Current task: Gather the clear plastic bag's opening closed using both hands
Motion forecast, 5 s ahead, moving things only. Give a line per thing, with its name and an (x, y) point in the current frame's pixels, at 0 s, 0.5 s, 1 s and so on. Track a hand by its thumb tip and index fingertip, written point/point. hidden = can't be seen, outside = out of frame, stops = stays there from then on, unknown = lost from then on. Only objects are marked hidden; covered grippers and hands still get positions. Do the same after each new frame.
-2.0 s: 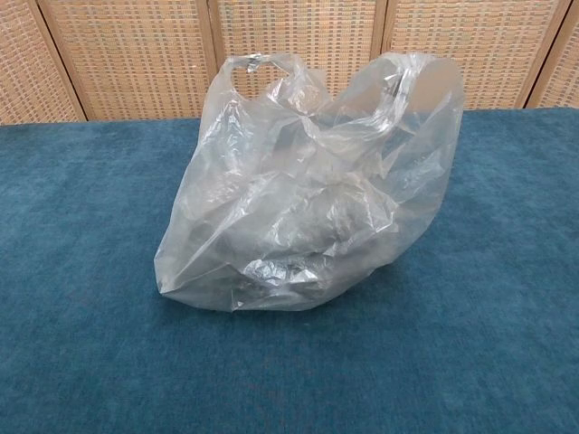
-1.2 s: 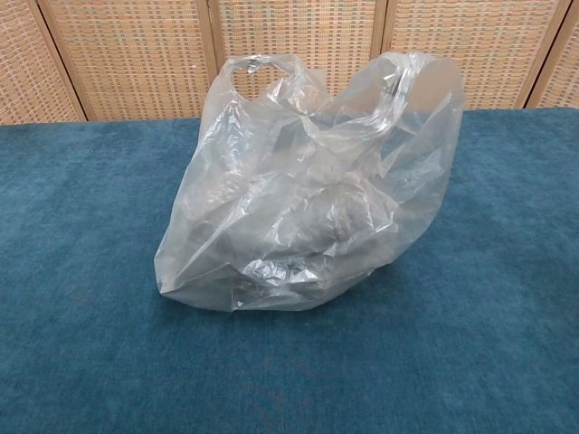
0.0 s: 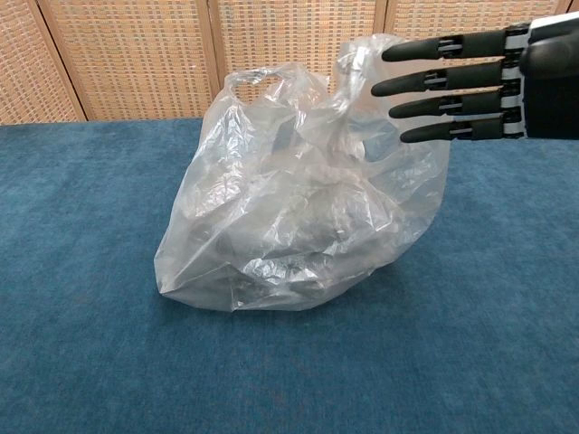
clear plastic bag: (305, 187) (304, 189) (304, 183) (311, 172) (309, 173) (311, 170) (316, 175) (324, 170) stops
left robot hand: outside outside outside outside outside outside outside outside (82, 44)/(136, 0) (248, 47)/(312, 0) (273, 89)/(343, 14)
right robot hand: (525, 61)/(382, 56) (441, 32)/(334, 71) (479, 0)/(304, 0) (502, 0)/(338, 0) (470, 0)/(330, 0) (461, 0)/(348, 0) (492, 0)/(390, 0) (552, 0)/(470, 0) (577, 0)/(507, 0) (574, 0)/(498, 0) (570, 0)/(496, 0)

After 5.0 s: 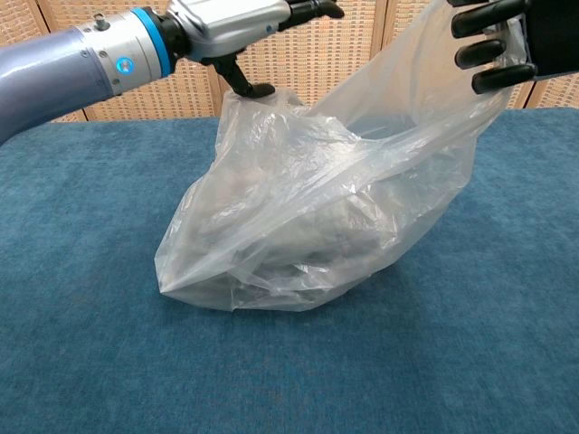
clear plastic bag: (327, 173) (327, 173) (331, 175) (333, 173) (327, 168) (318, 159) (323, 159) (329, 161) (337, 165) (350, 165) (337, 157)
left robot hand: (273, 89)/(343, 14) (233, 84)/(299, 13) (271, 127)/(333, 61) (289, 103)/(317, 79) (248, 76)/(263, 55) (170, 41)/(181, 20) (196, 44)/(228, 0) (227, 59)/(268, 0) (273, 80)/(317, 0) (313, 83)/(339, 58) (289, 23)/(299, 5)
right robot hand: (570, 0)/(496, 0) (565, 0)/(489, 2) (574, 0)/(498, 4) (577, 0)/(502, 2) (577, 0)/(502, 2) (577, 0)/(504, 4) (577, 0)/(510, 5) (577, 0)/(517, 2) (577, 0)/(532, 0) (577, 0)/(570, 0) (577, 0)/(554, 0)

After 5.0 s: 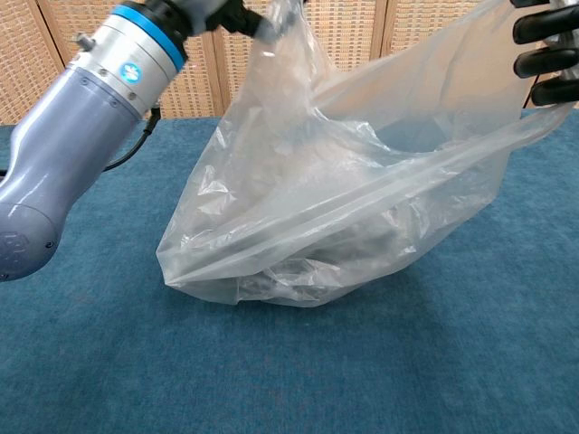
clear plastic bag: (337, 157) (322, 144) (308, 140) (312, 143) (317, 147) (321, 149) (326, 150) (330, 150) (332, 149) (329, 150) (326, 152)
left robot hand: (289, 23)/(299, 5) (214, 4)/(227, 1) outside outside outside outside outside outside outside outside outside
right robot hand: (577, 0)/(554, 0) (577, 0)/(530, 0) (546, 0)/(438, 0) (511, 0)/(375, 0) (501, 0)/(361, 0) (493, 0)/(351, 0) (484, 0)/(342, 0) (475, 0)/(333, 0) (470, 0)/(324, 0) (466, 0)/(317, 0) (466, 0)/(317, 0)

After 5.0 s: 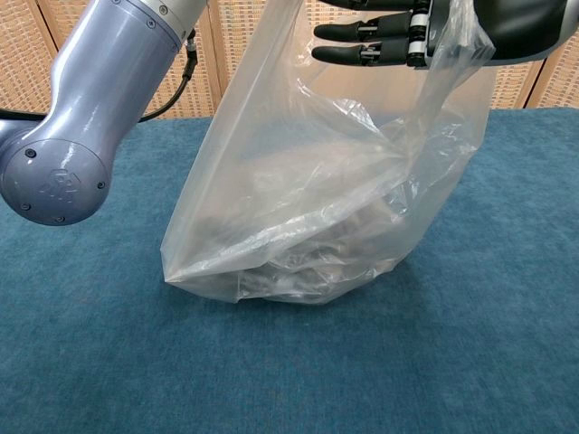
clear plastic bag: (326, 152) (324, 152) (325, 152) (326, 156) (326, 165) (327, 165) (330, 163) (335, 164) (341, 164) (343, 158) (339, 153)
left robot hand: outside outside outside outside (337, 0)/(353, 0) (337, 0)/(357, 0) (341, 18)/(365, 0) (307, 27)/(345, 0) outside outside outside
right robot hand: (466, 0)/(317, 0) (461, 0)/(317, 0) (461, 0)/(321, 0) (473, 0)/(328, 0) (490, 0)/(340, 0) (502, 0)/(351, 0) (510, 0)/(359, 0) (533, 0)/(382, 0) (549, 0)/(396, 0) (556, 0)/(408, 0) (538, 0)/(393, 0)

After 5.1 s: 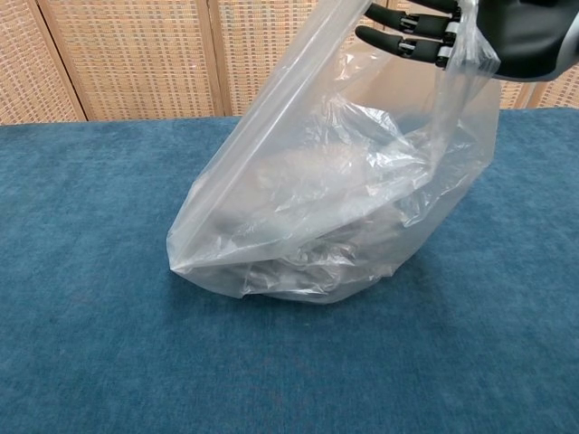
clear plastic bag: (338, 152) (342, 145) (343, 142) (339, 141) (325, 148) (315, 155) (311, 149) (314, 146) (319, 141) (316, 135) (312, 130)
right robot hand: (534, 0)/(389, 0) (518, 0)/(380, 0) (507, 0)/(370, 0) (481, 0)/(348, 0) (445, 0)/(313, 0) (408, 0)/(275, 0) (375, 0)/(244, 0) (372, 0)/(245, 0) (375, 0)/(249, 0) outside outside

